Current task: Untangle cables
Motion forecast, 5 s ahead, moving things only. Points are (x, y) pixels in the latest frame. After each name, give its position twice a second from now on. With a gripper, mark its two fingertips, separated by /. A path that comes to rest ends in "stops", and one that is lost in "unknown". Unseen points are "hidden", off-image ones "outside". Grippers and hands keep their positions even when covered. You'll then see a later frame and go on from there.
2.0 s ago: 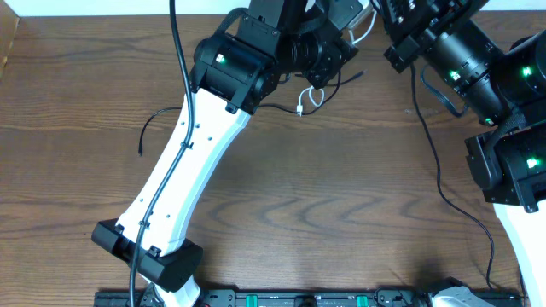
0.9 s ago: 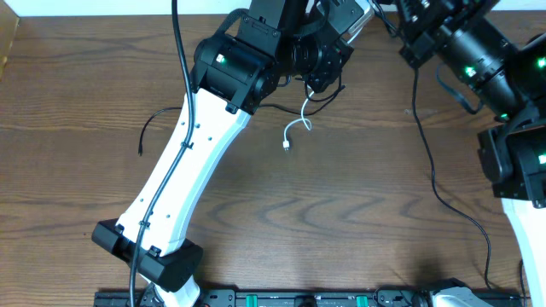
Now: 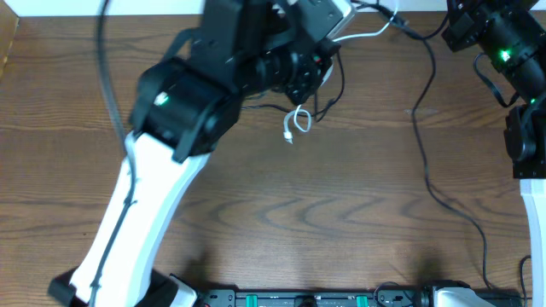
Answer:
white cable: (328, 72) (304, 85) (255, 79) (191, 116) (215, 127) (253, 86) (249, 78) (244, 84) stops
short black cable: (269, 94) (272, 93) (274, 92) (300, 94) (317, 96) (317, 96) (301, 93) (284, 93) (280, 94) (281, 94) (282, 98)
long black cable: (411, 119) (399, 119) (394, 118) (444, 120) (471, 120) (468, 118) (442, 118) (415, 120) (409, 121) (412, 128) (398, 130)
robot's left gripper: (336, 43)/(337, 45) (300, 34)/(302, 36) (251, 30)/(253, 32) (161, 32)/(165, 34) (163, 33)/(166, 35) outside outside/(274, 31) (239, 4)/(286, 36) (296, 16)/(333, 51) (339, 35)/(341, 38) (339, 35)/(340, 36)
robot's right gripper: outside outside outside outside outside outside outside outside (401, 0)/(401, 0) (399, 3)/(399, 3) (397, 19)/(397, 19)

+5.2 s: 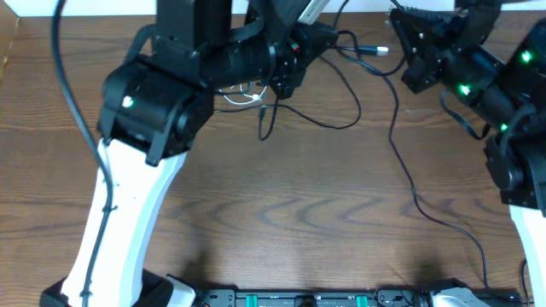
short black cable: (282, 101) (277, 101) (289, 97) (297, 95) stops
long black cable: (388, 128) (379, 131) (415, 134) (427, 129) (420, 123) (462, 135) (488, 162) (493, 169) (493, 177) (500, 182) (503, 183)
robot's left gripper: (332, 33)/(334, 35) (317, 30)/(319, 32) (290, 28)/(292, 31) (287, 28)/(289, 31) (284, 36)/(286, 38) (284, 41)/(286, 43) (284, 43)/(286, 45) (284, 45)/(286, 47) (283, 47)/(285, 49) (283, 47)/(285, 49) (276, 44)/(278, 47)
robot's right gripper: (389, 16)/(389, 16) (386, 24)/(386, 24) (385, 24)/(385, 24) (384, 15)/(384, 15) outside outside outside outside outside outside (360, 81)/(400, 76)

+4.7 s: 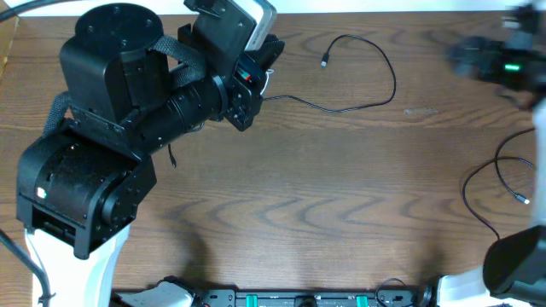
short black cable: (297, 94) (297, 94) (297, 94) (297, 94) (297, 94) (297, 94) (297, 89) (329, 34) (486, 32) (515, 111) (521, 115)
robot's left gripper: (278, 41)/(281, 43) (275, 47)/(278, 49) (273, 49)/(279, 54) (271, 48)/(277, 53) (270, 50)/(276, 55) (270, 50)/(275, 55) (270, 50)/(275, 55) (271, 43)/(276, 46) (275, 43)/(278, 46) (272, 45)/(275, 48) (271, 46)/(275, 48)
robot's right gripper: (445, 51)/(485, 60) (350, 100)/(387, 89) (372, 107)/(393, 75) (366, 117)/(377, 82) (369, 128)/(373, 97) (368, 113)/(369, 107) (363, 97)/(363, 97) outside outside outside (405, 26)/outside

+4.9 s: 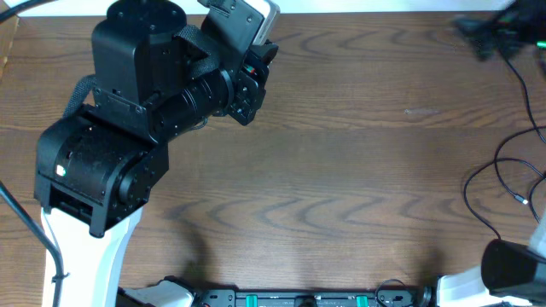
white cable: hidden (247, 75) (247, 75) (247, 75) (248, 75) (334, 41) (371, 35) (421, 41) (501, 47) (529, 112) (533, 113)
robot's left gripper: (272, 45)/(275, 48) (253, 47)/(256, 50) (238, 40)/(240, 42) (238, 41)/(241, 44) (240, 42)/(243, 44) (242, 38)/(245, 40) (286, 27)/(288, 28) (291, 33)/(292, 35) (292, 32)/(293, 33) (292, 33)/(294, 34) (310, 35)/(312, 36)
robot's right gripper: (440, 22)/outside (321, 67)/(335, 33) (271, 85)/(275, 52) (260, 88)/(264, 66) (261, 71)/(261, 71) (331, 13)/(331, 13) outside outside outside outside outside

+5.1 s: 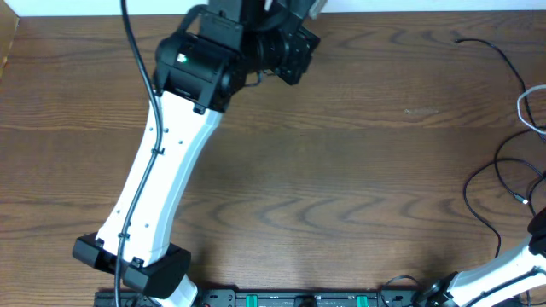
robot's left gripper: (317, 40)/(319, 42) (320, 46)/(322, 48) (314, 42)/(316, 44) (308, 36)/(310, 38) (307, 35)/(309, 37) (306, 35)/(308, 37) (305, 36)/(307, 37) (298, 36)/(300, 38) (291, 36)/(293, 38) (286, 38)/(288, 40) (276, 37)/(278, 39)
robot's right gripper: outside outside (511, 87)/(528, 79) (487, 104)/(525, 80) (461, 149)/(500, 137) (439, 184)/(466, 184) (440, 199)/(460, 206) (455, 212)/(471, 221) (455, 227)/(466, 234) (473, 233)/(474, 234) (491, 232)/(491, 232)

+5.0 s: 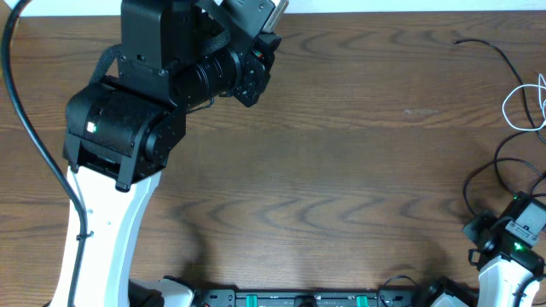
robot's left gripper: (276, 37)/(278, 39) (276, 36)/(278, 38) (276, 36)/(278, 37) (276, 36)/(278, 38) (269, 38)/(271, 40) (241, 32)/(243, 33) (241, 32)/(243, 33) (238, 33)/(240, 35) (235, 34)/(237, 36) stops
robot's right gripper: (491, 232)/(491, 232) (485, 211)/(510, 233) (464, 196)/(501, 220) (472, 205)/(504, 225) (478, 215)/(498, 228) (472, 215)/(516, 242) (484, 227)/(518, 254) (487, 231)/(515, 257) (495, 240)/(502, 246) (496, 247)/(501, 251) (502, 241)/(502, 241)

